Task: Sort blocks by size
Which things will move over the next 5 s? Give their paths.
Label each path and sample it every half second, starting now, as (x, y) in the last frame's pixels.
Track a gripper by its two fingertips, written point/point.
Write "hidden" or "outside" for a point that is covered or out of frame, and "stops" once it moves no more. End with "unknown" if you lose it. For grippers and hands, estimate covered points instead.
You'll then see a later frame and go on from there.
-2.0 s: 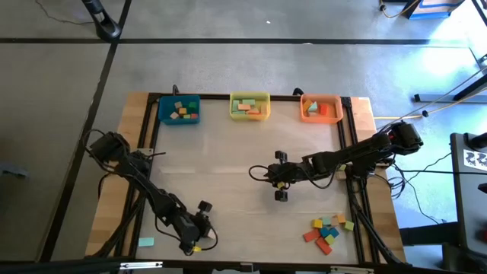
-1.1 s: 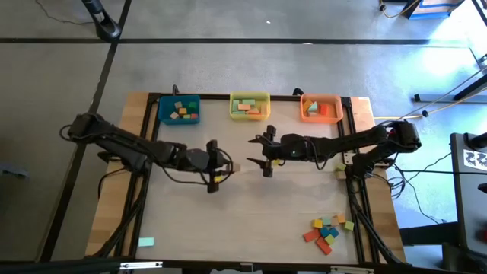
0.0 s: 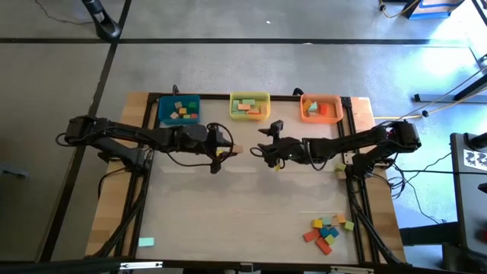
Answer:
natural wood triangular block: (237, 149) (236, 161) (240, 164) (246, 162) (248, 163) (248, 164) (248, 163) (257, 143) hidden hidden hidden
robot's left gripper: (236, 148)/(236, 153) (236, 159)/(235, 165) (240, 162)/(240, 168) (247, 160)/(246, 166) (248, 162)/(247, 167) (247, 163)/(246, 168) (246, 157)/(246, 165) (225, 145)/(227, 153) (216, 150)/(218, 158) stops
robot's right gripper: (258, 144)/(259, 130) (250, 168)/(245, 155) (244, 167)/(239, 156) (244, 171)/(238, 160) (243, 169)/(239, 162) (241, 168)/(239, 164) (241, 167)/(239, 162) (247, 146)/(248, 140) (290, 104)/(293, 99) (311, 101)/(316, 98) (314, 108)/(319, 105)

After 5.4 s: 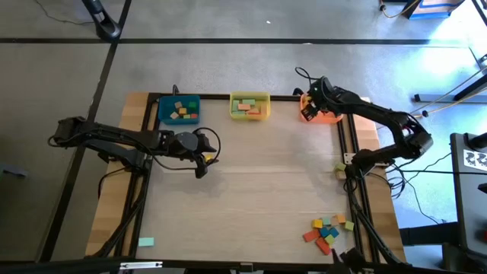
mint green block: (146, 242) (146, 242) (146, 242) (146, 242) (146, 242) (146, 242) hidden hidden hidden (235, 142) (246, 134)
robot's left gripper: (216, 151)/(218, 160) (228, 151)/(228, 165) (207, 180)/(204, 195) (188, 207)/(188, 222) (157, 230)/(160, 244) (143, 237)/(147, 251) (142, 241)/(143, 248) (155, 241)/(156, 247) (207, 183)/(208, 189) (237, 140)/(237, 147) (247, 132)/(248, 139)
robot's right gripper: (308, 108)/(318, 101) (276, 131)/(281, 118) (270, 154)/(274, 139) (271, 157)/(275, 143) (271, 158)/(274, 144) (271, 158)/(274, 144) (271, 158)/(274, 144) (271, 158)/(274, 143) (264, 139)/(268, 123) (260, 143)/(263, 126) (266, 147)/(269, 131)

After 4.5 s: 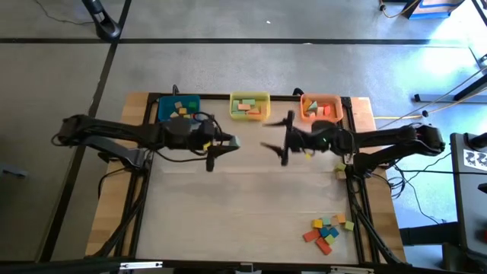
mint green block: (235, 142) (246, 134) (269, 116) hidden (313, 104) hidden (307, 96) (303, 97) (298, 100) (304, 106) (310, 112)
robot's left gripper: (237, 140)/(237, 147) (247, 132)/(248, 139) (271, 114)/(272, 119) (294, 101)/(295, 106) (310, 98)/(312, 103) (311, 95)/(313, 100) (312, 95)/(314, 100) (302, 89)/(302, 95) (300, 98)/(300, 104) (306, 106)/(305, 112) (310, 115)/(309, 121)
robot's right gripper: (260, 143)/(263, 126) (266, 147)/(269, 131) (287, 124)/(297, 112) (298, 111)/(310, 99) (301, 109)/(313, 97) (301, 110)/(313, 98) (305, 109)/(317, 99) (309, 114)/(320, 104) (308, 115)/(318, 106) (305, 115)/(316, 107) (302, 115)/(314, 107)

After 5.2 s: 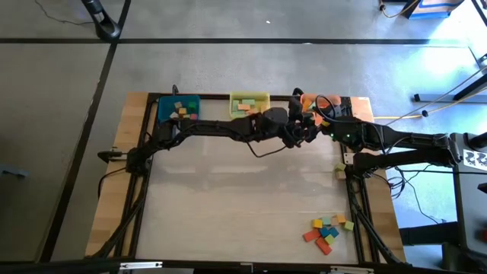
mint green block: (313, 115) (314, 114) (314, 113) (314, 110) (319, 100) hidden hidden hidden hidden (323, 113) (323, 113)
robot's left gripper: (312, 116)/(310, 122) (313, 116)/(311, 122) (312, 113)/(309, 121) (282, 89)/(281, 100) (244, 75)/(244, 85) (241, 93)/(241, 99) (232, 106)/(232, 111) (224, 120)/(225, 124) stops
robot's right gripper: (302, 115)/(313, 108) (304, 114)/(308, 111) (306, 113)/(311, 110) (309, 110)/(313, 107) (315, 100)/(320, 98) (319, 102)/(324, 101) (318, 103)/(323, 101) (316, 105)/(326, 101) (315, 135)/(323, 126) (321, 157)/(325, 148) (329, 166)/(331, 163)

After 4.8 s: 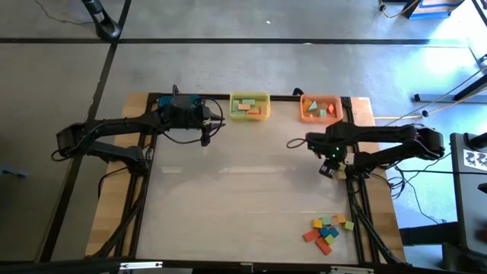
lime green cube: (340, 167) (340, 167) (340, 167) hidden hidden hidden hidden hidden hidden (243, 123) (238, 129)
robot's left gripper: (224, 120)/(225, 124) (225, 119)/(225, 124) (225, 119)/(225, 124) (225, 119)/(225, 123) (225, 119)/(225, 123) (225, 119)/(225, 123) (225, 119)/(225, 123) (225, 119)/(225, 123) (225, 116)/(226, 128) (231, 118)/(231, 131) (240, 130)/(239, 141)
robot's right gripper: (332, 168)/(335, 163) (335, 168)/(335, 168) (341, 168)/(341, 167) (329, 159)/(329, 159) (315, 152)/(315, 151) (312, 155)/(314, 146) (313, 156)/(312, 148) (304, 150)/(303, 145) (254, 133)/(254, 127) (239, 129)/(239, 124) (236, 132)/(236, 127)

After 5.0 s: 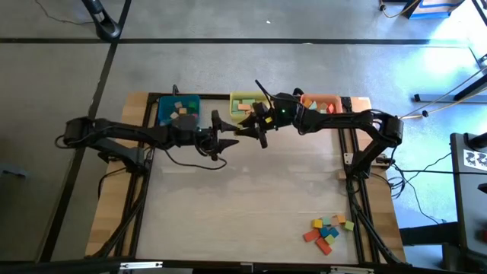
lime green cube: (238, 129) (237, 132) (236, 135) (221, 122) hidden hidden hidden hidden hidden hidden hidden
robot's left gripper: (240, 130)/(239, 141) (241, 131)/(240, 141) (240, 133)/(240, 139) (228, 117)/(229, 123) (197, 95)/(201, 99) (187, 98)/(193, 103) (196, 96)/(203, 104) (213, 107)/(218, 117) stops
robot's right gripper: (236, 132)/(236, 127) (235, 137)/(234, 132) (235, 138)/(234, 129) (253, 128)/(253, 118) (254, 123)/(256, 113) (254, 123)/(256, 113) (265, 123)/(269, 112) (303, 138)/(307, 127) (322, 161)/(327, 149) (335, 171)/(338, 159) (338, 176)/(339, 164)

